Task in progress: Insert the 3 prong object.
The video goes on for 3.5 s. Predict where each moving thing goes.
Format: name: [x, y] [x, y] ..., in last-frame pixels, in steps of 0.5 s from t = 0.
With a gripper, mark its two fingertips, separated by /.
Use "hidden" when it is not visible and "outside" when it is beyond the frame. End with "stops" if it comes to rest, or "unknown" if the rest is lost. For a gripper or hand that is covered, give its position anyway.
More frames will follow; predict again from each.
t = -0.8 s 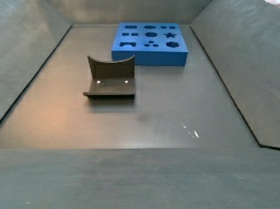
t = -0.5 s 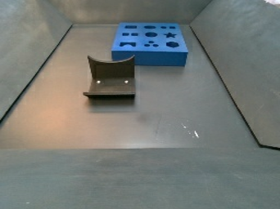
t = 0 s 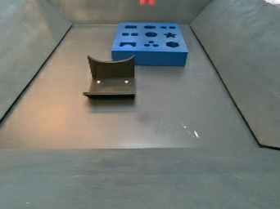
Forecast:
red three-prong peg: [147, 1] [150, 11] [152, 20] [153, 23] [153, 25] [152, 29] [152, 34] [151, 38]
robot gripper: outside [140, 7]/[161, 5] [142, 20]/[163, 18] [142, 23]/[164, 21] [143, 24]/[164, 23] [142, 30]/[163, 29] [141, 35]/[162, 34] [141, 40]/[161, 38]

